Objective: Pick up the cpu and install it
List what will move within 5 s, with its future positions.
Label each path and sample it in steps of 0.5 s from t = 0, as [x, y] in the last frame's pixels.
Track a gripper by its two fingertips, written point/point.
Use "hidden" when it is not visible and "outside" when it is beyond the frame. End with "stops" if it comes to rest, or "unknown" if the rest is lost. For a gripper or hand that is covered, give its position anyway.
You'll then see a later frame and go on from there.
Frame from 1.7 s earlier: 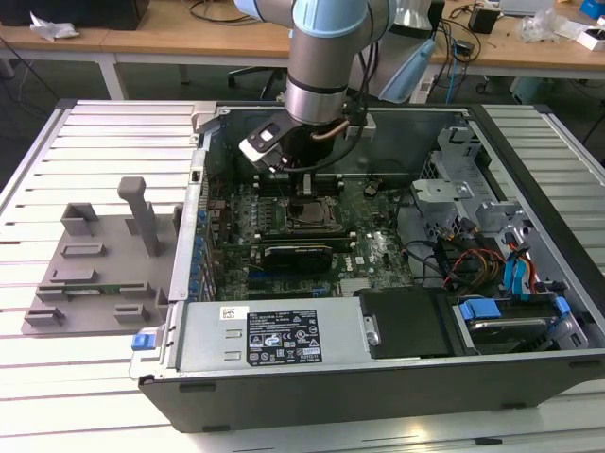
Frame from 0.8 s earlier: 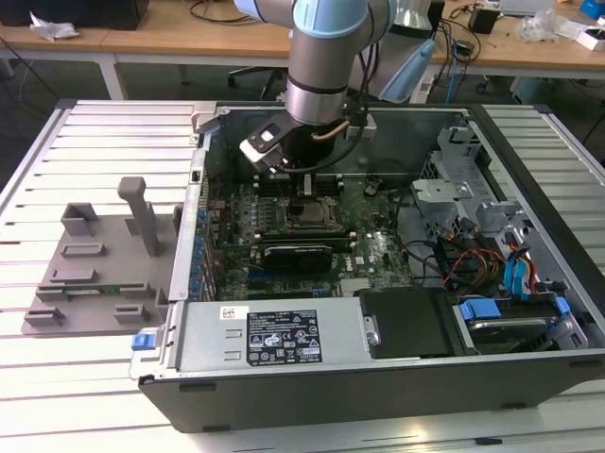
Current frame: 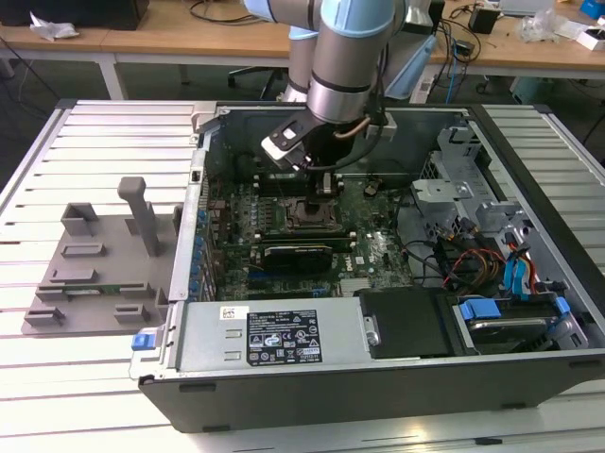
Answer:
gripper: [310, 211]/[310, 211] [311, 207]/[311, 207] [312, 202]/[312, 202] [312, 196]/[312, 195] [313, 189]/[313, 189] stops

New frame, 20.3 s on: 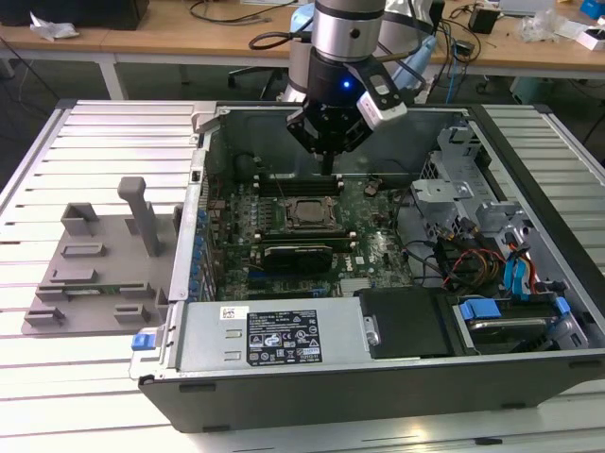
gripper: [324, 173]/[324, 173] [315, 173]/[315, 173] [309, 173]/[309, 173] [305, 173]/[304, 173] [301, 173]/[301, 173] [298, 173]/[298, 173] [296, 173]/[296, 173] [294, 173]/[294, 173] [291, 174]/[290, 174] [283, 171]/[283, 171] [272, 169]/[271, 169]

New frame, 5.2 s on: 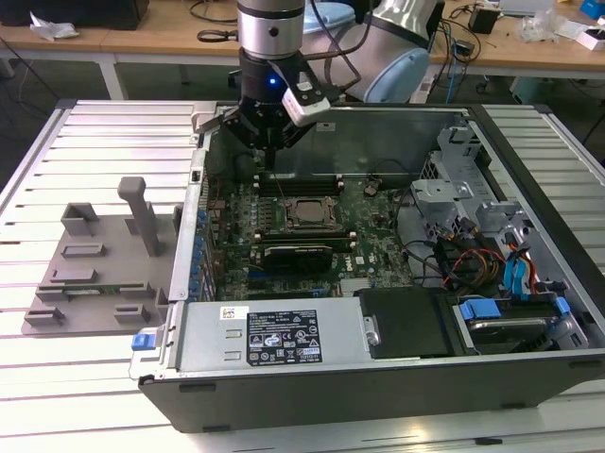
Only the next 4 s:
thin metal CPU socket lever: [280, 187] [284, 186] [292, 187] [303, 190] stops
gripper: [269, 168]/[268, 168] [277, 172]/[277, 172] [283, 172]/[283, 172] stops

